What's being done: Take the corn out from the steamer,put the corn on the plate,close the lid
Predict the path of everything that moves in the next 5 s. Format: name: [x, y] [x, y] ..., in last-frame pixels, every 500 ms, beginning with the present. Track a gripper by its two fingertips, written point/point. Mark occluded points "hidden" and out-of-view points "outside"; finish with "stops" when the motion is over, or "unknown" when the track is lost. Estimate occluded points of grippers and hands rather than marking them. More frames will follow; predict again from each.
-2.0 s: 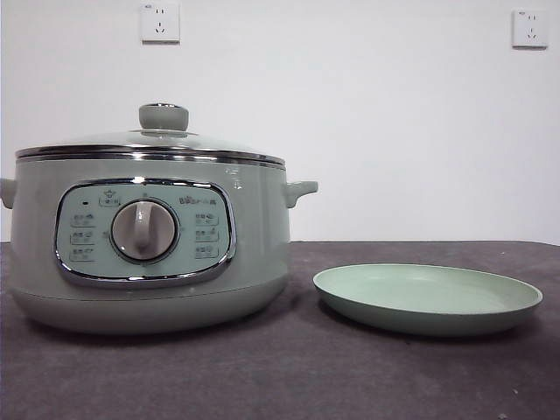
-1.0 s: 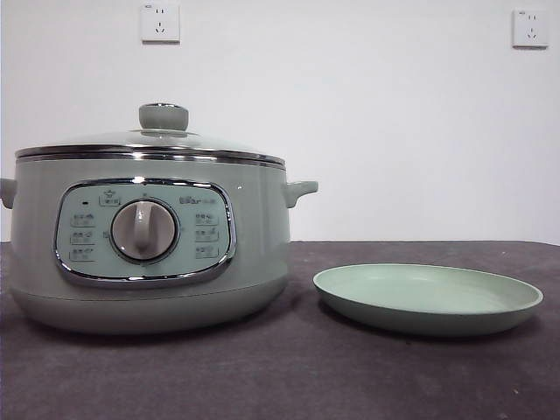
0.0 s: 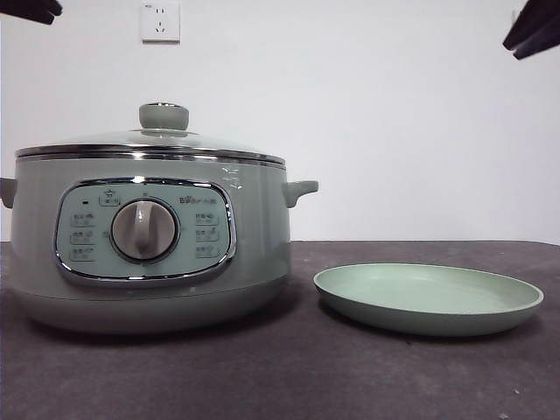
glass steamer lid with knob: [151, 142] [151, 142] [151, 142] [152, 142] [142, 119] [111, 50] hidden hidden hidden [66, 15] [85, 28]
yellow corn cob: hidden hidden hidden hidden hidden hidden hidden hidden hidden [333, 79] [398, 198]
left gripper: [51, 21]/[60, 11] [83, 45]/[111, 1] [137, 98]/[190, 72] [142, 128]/[194, 120] [137, 104]/[175, 99] [107, 31]/[140, 26] outside outside outside outside [79, 3]/[110, 2]
right gripper: [506, 46]/[516, 57] [481, 24]/[539, 81] [481, 24]/[539, 81] [481, 24]/[539, 81] [466, 18]/[519, 74] [377, 1]/[418, 57] [212, 35]/[270, 86] [131, 168]/[191, 176] [182, 186]/[217, 185] [314, 87]/[346, 72] [378, 210]/[408, 195]

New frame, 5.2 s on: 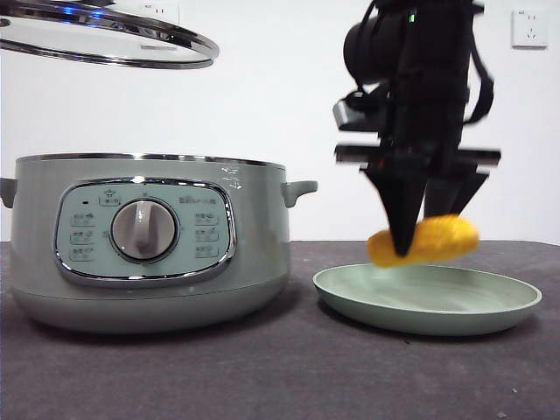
glass steamer lid with knob: [92, 32] [92, 32] [92, 32] [112, 67] [137, 109] [155, 142] stops
yellow corn cob: [423, 241] [420, 279] [422, 286] stops
left gripper: [79, 3]/[110, 2] [79, 3]/[110, 2] [79, 3]/[110, 2] [101, 38]/[138, 37] [129, 84]/[172, 83] [150, 128]/[191, 125] [150, 129]/[195, 125] [137, 113]/[194, 102] [98, 19]/[143, 3] outside outside
right gripper: [402, 255]/[431, 241] [399, 290]/[432, 275] [390, 251]/[443, 245] [405, 169]/[464, 172] [427, 96]/[487, 104] [444, 101]/[505, 104] [444, 101]/[505, 104] [445, 94]/[502, 97] [461, 50]/[493, 54] [529, 33]/[534, 38] outside

